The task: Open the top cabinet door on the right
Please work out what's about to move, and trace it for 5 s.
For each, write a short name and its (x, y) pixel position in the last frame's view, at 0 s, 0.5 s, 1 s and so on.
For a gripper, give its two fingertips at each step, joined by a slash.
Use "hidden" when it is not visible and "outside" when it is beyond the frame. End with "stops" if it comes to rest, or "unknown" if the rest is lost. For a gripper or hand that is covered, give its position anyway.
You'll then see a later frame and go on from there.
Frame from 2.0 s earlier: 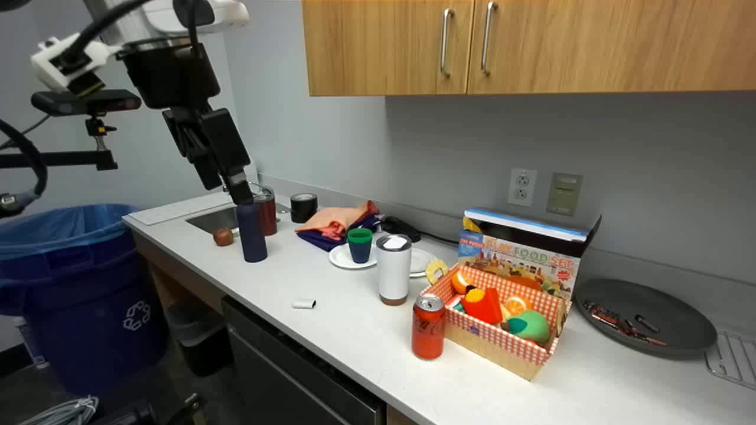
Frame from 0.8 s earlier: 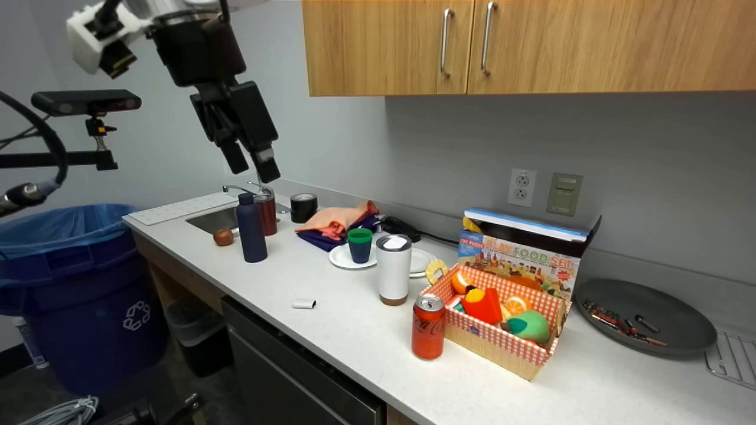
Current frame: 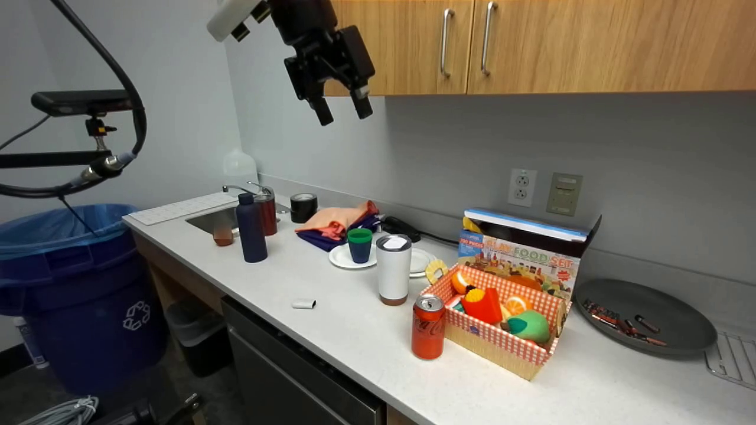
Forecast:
black robot gripper: (327, 123)/(365, 116) (333, 119)/(371, 111) (368, 97)/(407, 85) (406, 74)/(445, 57) (441, 54)/(482, 34) (470, 46)/(511, 25) (491, 34)/(530, 12) (492, 32)/(522, 8) (489, 28)/(513, 1) (476, 23)/(497, 0) (465, 8)/(484, 0)

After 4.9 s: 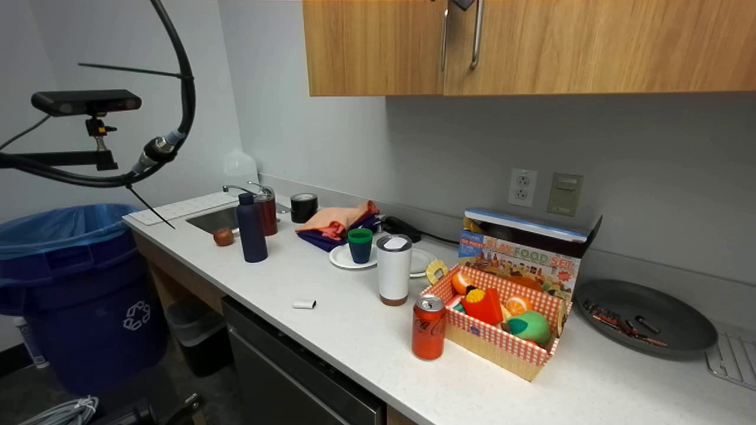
wooden cabinet door with metal handle: (600, 46) (600, 46) (600, 46) (600, 46) (600, 46) (605, 46) (619, 46) (663, 46) (695, 46) (688, 46) (688, 46)

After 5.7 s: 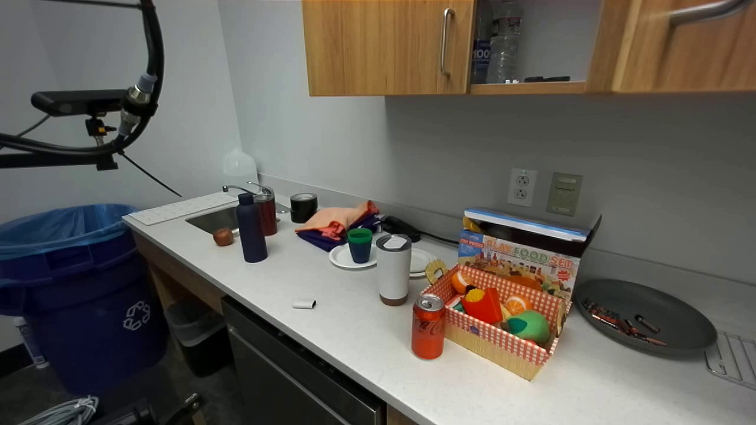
wooden cabinet door with metal handle: (688, 46) (696, 46) (704, 46) hidden hidden hidden hidden hidden hidden hidden hidden

